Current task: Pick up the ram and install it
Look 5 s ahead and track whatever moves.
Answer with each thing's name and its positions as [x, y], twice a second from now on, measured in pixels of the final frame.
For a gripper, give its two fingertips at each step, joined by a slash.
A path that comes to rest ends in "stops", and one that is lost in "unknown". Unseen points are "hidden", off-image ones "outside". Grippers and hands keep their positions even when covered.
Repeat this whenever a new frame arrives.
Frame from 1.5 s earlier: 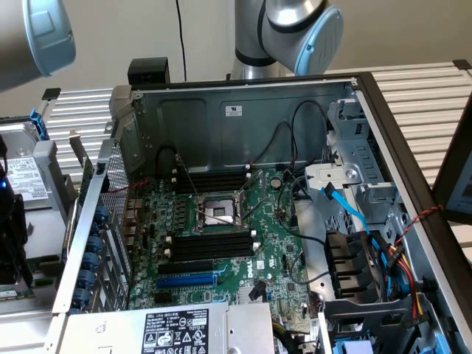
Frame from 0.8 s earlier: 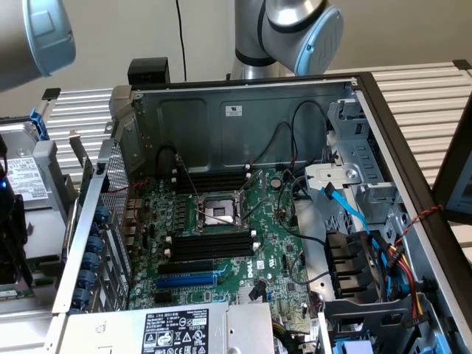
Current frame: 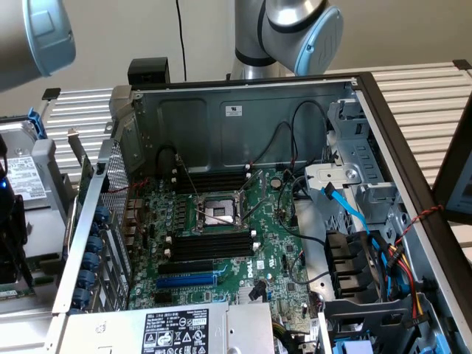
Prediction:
green RAM stick: [13, 291] [11, 288] [10, 285] [8, 283] [7, 280] [4, 273] [2, 262] [1, 252] [1, 238] [1, 225] [1, 209]
black robot gripper: [24, 290]/[26, 286] [22, 287]/[24, 283] [20, 284]/[22, 280] [19, 281]/[21, 278] [17, 278]/[19, 275] [13, 272]/[16, 268] [8, 262]/[11, 258] [4, 254]/[7, 250] outside outside outside

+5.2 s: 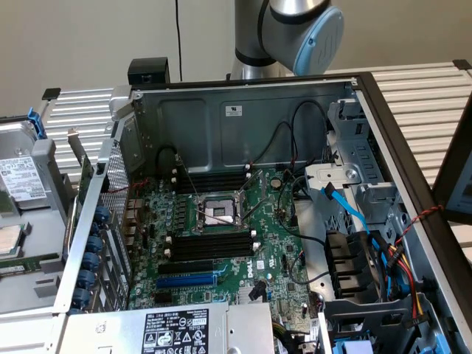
green RAM stick: [1, 202] hidden hidden hidden hidden hidden hidden hidden [1, 154] [4, 154] [11, 153]
black robot gripper: outside outside outside outside outside outside outside outside outside [8, 153]/[11, 149] [26, 152]/[29, 148]

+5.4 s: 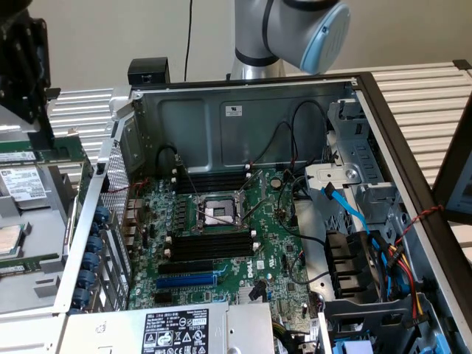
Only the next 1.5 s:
green RAM stick: [26, 152] [45, 151] [64, 150] [83, 148]
black robot gripper: [42, 150]/[44, 147] [61, 148]/[64, 145] [80, 147]/[83, 144] [100, 145]/[102, 142]

